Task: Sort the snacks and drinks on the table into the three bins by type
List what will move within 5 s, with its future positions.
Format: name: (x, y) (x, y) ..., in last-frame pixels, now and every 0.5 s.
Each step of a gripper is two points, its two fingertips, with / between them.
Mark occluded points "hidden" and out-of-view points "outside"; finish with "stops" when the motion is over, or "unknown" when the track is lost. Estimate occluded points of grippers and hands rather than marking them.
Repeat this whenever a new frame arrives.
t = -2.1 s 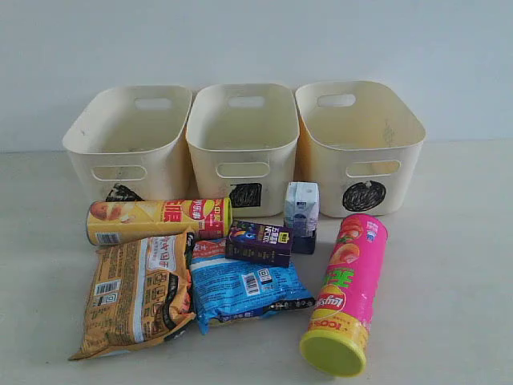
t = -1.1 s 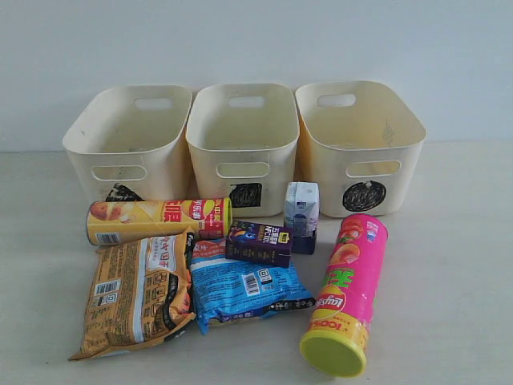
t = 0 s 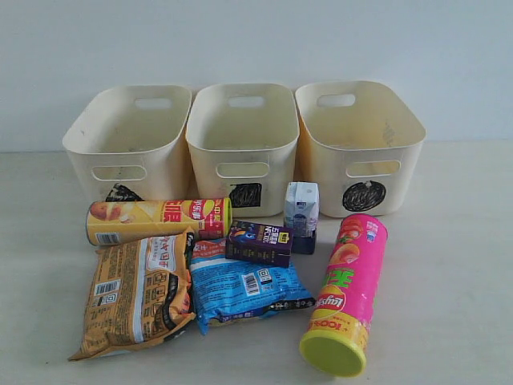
purple juice carton: (259, 244) (259, 244) (259, 244) (259, 244) (259, 244) (258, 243) (250, 222) (238, 159) (231, 103) (227, 76) (230, 105)
robot's right gripper: outside (344, 203)/(345, 202) (255, 201)/(258, 199) (229, 232)/(261, 204) (231, 247)/(260, 218) (239, 252)/(256, 234) (221, 235)/(239, 219) (209, 160)/(229, 143) (200, 82)/(223, 64) (196, 65)/(220, 47) (215, 87)/(241, 75)

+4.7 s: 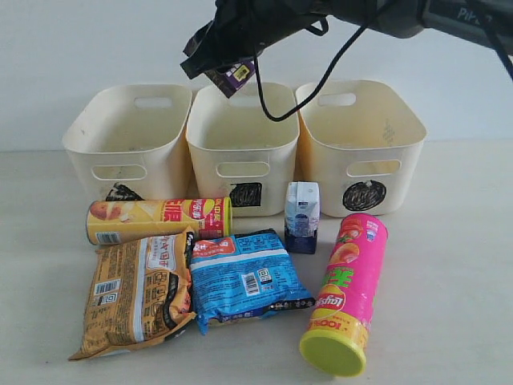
purple juice carton: (226, 71) (232, 129) (236, 175) stops
white and blue milk carton: (302, 217) (302, 217) (302, 217) (302, 217) (302, 217) (302, 217) (302, 217) (300, 218) (299, 213) (303, 188) (286, 137)
robot's right gripper: (196, 61)/(221, 44) (216, 97)/(256, 80) (228, 96)/(264, 83) (278, 128)/(278, 128) (317, 177)/(317, 177) (283, 205)/(340, 192) (270, 182)/(329, 178) (270, 211)/(321, 208) (276, 204)/(309, 203) (281, 162)/(318, 160) (261, 46)/(300, 46)

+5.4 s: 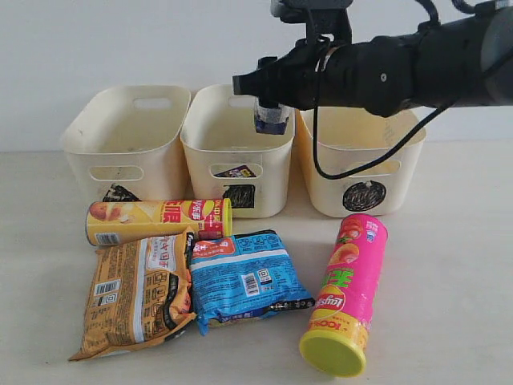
white and blue milk carton: (273, 96) (253, 131) (237, 158) stops
blue snack bag: (246, 279) (246, 279) (246, 279) (246, 279) (246, 279) (246, 279) (246, 279) (246, 279) (249, 278) (254, 276) (259, 274)
pink chip can: (347, 292) (347, 292) (347, 292) (347, 292) (347, 292) (347, 292) (347, 292) (347, 292) (352, 294) (361, 298) (370, 302)
robot's right gripper: (251, 83)/(285, 80) (232, 67)/(301, 61) (301, 130)/(304, 129) (329, 153)/(333, 153) (404, 195)/(408, 195) (405, 212)/(409, 212) (262, 256)/(265, 255) (262, 236)/(265, 236) (250, 252)/(294, 257) (245, 265)/(290, 273) (249, 267)/(277, 272)

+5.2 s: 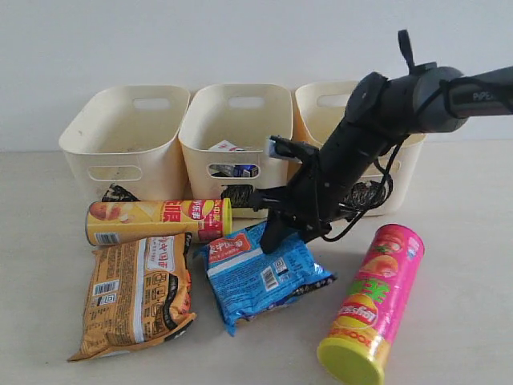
blue snack bag: (261, 273) (263, 234) (299, 166) (354, 106) (361, 124) (369, 141) (364, 143) (360, 145) stops
pink chip can: (374, 303) (388, 310) (380, 307) (343, 291) (313, 277) (283, 263) (285, 264) (291, 268) (316, 280) (354, 296) (366, 301)
robot's right gripper: (262, 252)/(284, 253) (266, 217)/(280, 217) (290, 144)/(304, 145) (380, 45)/(395, 50) (393, 45)/(407, 48) (373, 73)/(416, 82) outside/(402, 1) (435, 71)/(436, 71) (500, 140)/(501, 140) outside outside

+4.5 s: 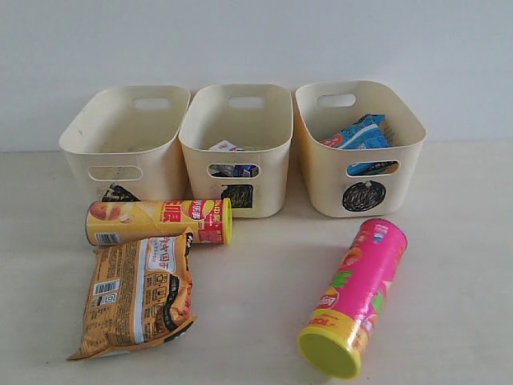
pink chip can: (354, 296) (366, 301) (356, 297) (324, 283) (313, 278) (319, 281) (340, 290) (364, 300) (367, 296) (356, 264) (329, 161)
robot's left gripper: outside outside outside outside (135, 120)/(136, 124) (314, 204)/(316, 210) (332, 227)/(336, 229) (344, 251)/(412, 271) (347, 290)/(420, 317) (346, 298)/(398, 321) (336, 141)/(406, 153)

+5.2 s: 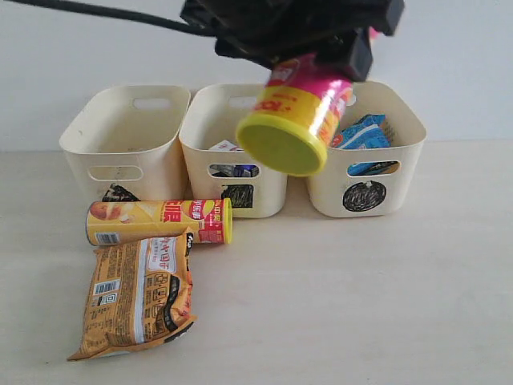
pink chip can: (311, 87) (160, 18) (88, 47) (109, 100) (131, 154) (140, 156) (132, 155) stops
robot's left gripper: (295, 63)/(368, 69) outside (66, 47)/(117, 40) (71, 95)/(115, 89) (79, 97)/(128, 91) (71, 40)/(78, 39) (30, 73)/(34, 73) (77, 238)/(81, 238) (76, 224)/(132, 212) (83, 215)/(133, 223) (101, 250)/(119, 291)

